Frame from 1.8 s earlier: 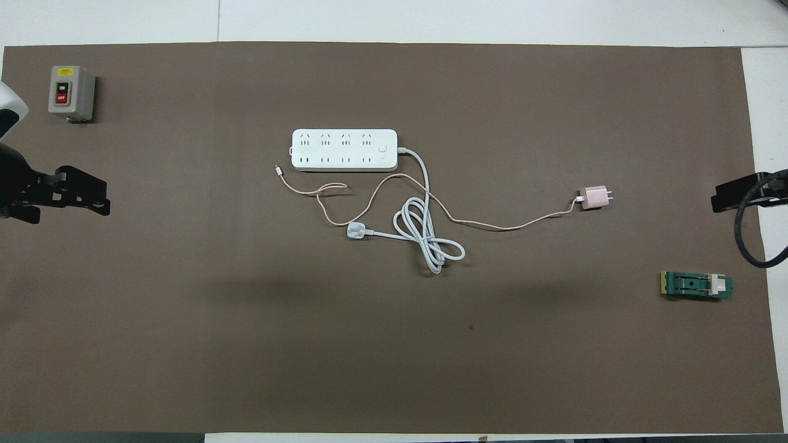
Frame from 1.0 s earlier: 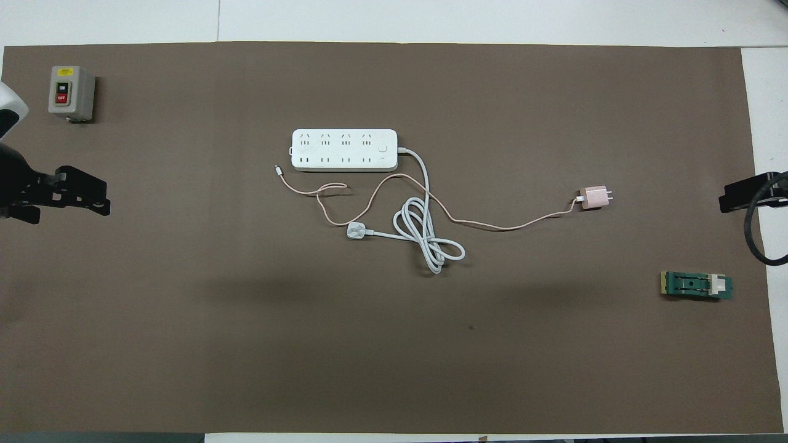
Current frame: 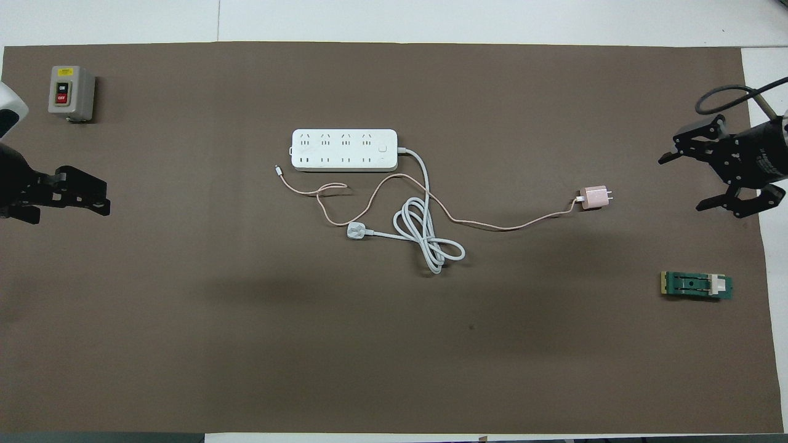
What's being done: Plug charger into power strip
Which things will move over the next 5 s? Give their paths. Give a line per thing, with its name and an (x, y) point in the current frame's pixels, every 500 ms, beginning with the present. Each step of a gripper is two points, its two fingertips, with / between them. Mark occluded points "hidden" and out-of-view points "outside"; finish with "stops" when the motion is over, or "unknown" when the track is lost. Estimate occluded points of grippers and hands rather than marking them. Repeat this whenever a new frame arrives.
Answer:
pink charger with cable: (595, 197) (595, 197) (595, 197) (595, 197) (594, 198) (590, 202) (579, 184) (514, 147) (444, 130) (342, 151) (316, 173)
robot's left gripper: (102, 207)/(35, 216) (102, 207)/(35, 216) (102, 207)/(35, 216) (102, 207)/(35, 216) (102, 207)/(35, 216) (102, 207)/(35, 216) (102, 207)/(35, 216) (102, 207)/(35, 216) (102, 207)/(35, 216) (135, 206)/(72, 214) (176, 163)/(140, 174)
robot's right gripper: (699, 203)/(664, 160) (658, 216)/(638, 170) (622, 221)/(610, 179) (611, 223)/(600, 182) (609, 226)/(598, 186) (597, 215)/(591, 194) (588, 204)/(582, 183) (513, 154)/(510, 130) (394, 146)/(396, 120) (328, 181)/(328, 154) (320, 190)/(319, 164)

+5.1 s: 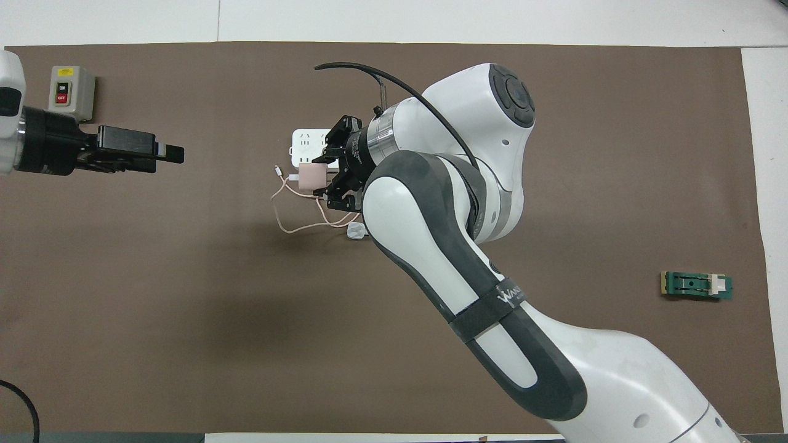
pink charger with cable: (313, 176) (314, 176) (316, 175) (316, 175) (316, 175) (316, 174) (301, 169) (259, 160) (241, 153) (265, 151) hidden
robot's left gripper: (177, 159)/(146, 169) (224, 139)/(219, 157) (271, 152)/(274, 171) (295, 169)/(300, 188) (309, 174)/(313, 190) (320, 183)/(321, 189) (313, 179)/(315, 184) (244, 162)/(243, 163) (253, 172)/(244, 167) (267, 148)/(258, 137) (276, 147)/(269, 132)
robot's right gripper: (320, 191)/(319, 164) (321, 191)/(321, 165) (322, 191)/(322, 164) (323, 190)/(322, 164) (323, 190)/(323, 163) (322, 189)/(322, 162) (323, 198)/(325, 155) (369, 165)/(375, 111) (500, 136)/(501, 79) (592, 157)/(566, 102) (685, 139)/(626, 116)

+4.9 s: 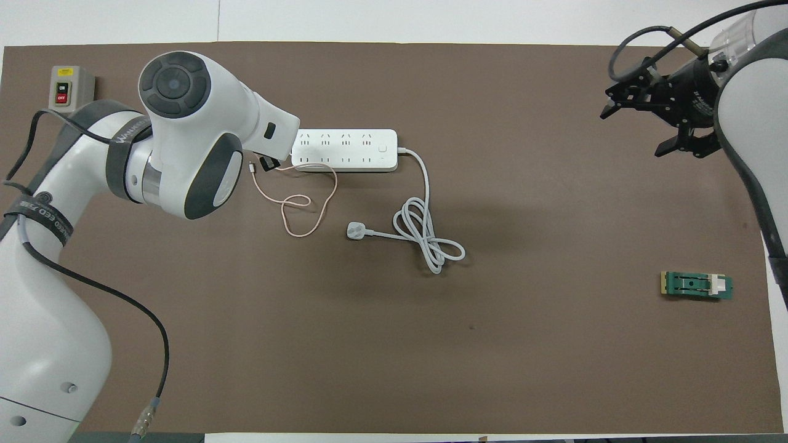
robot's left gripper: (272, 143)/(265, 128) (284, 156)/(280, 141) (287, 150)/(285, 135) (286, 154)/(284, 139) (289, 158)/(287, 143) (290, 160)/(289, 145) stops
robot's right gripper: (657, 148)/(607, 114) (766, 122)/(694, 122) (781, 191)/(709, 192) outside/(717, 197) outside/(717, 207) outside/(715, 207) stops

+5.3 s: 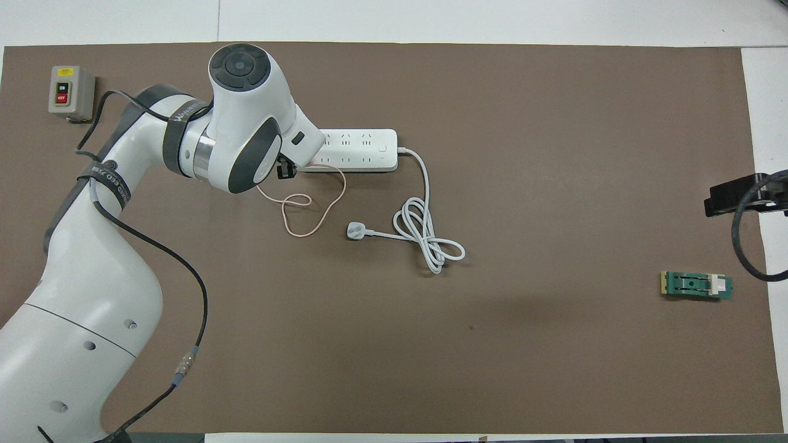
robot's left gripper: (292, 163)/(291, 150) (292, 163)/(292, 149) (292, 164)/(292, 150) (293, 165)/(290, 151) (293, 165)/(290, 151) (293, 165)/(290, 151) (292, 165)/(290, 151) (308, 168)/(302, 135) (303, 151)/(290, 106) (270, 171)/(240, 123) (187, 215)/(126, 184)

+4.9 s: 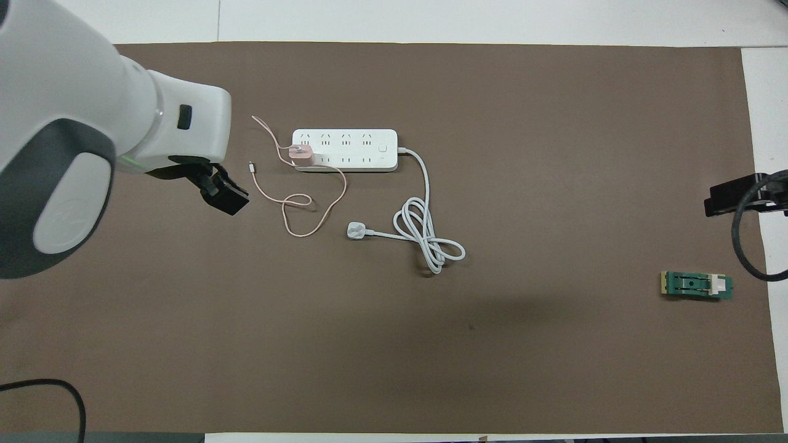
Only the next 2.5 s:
robot's left gripper: (213, 210)/(163, 168) (133, 205)/(60, 201) (117, 210)/(42, 212) (100, 207)/(27, 213) (94, 201)/(23, 208) (104, 200)/(36, 207)

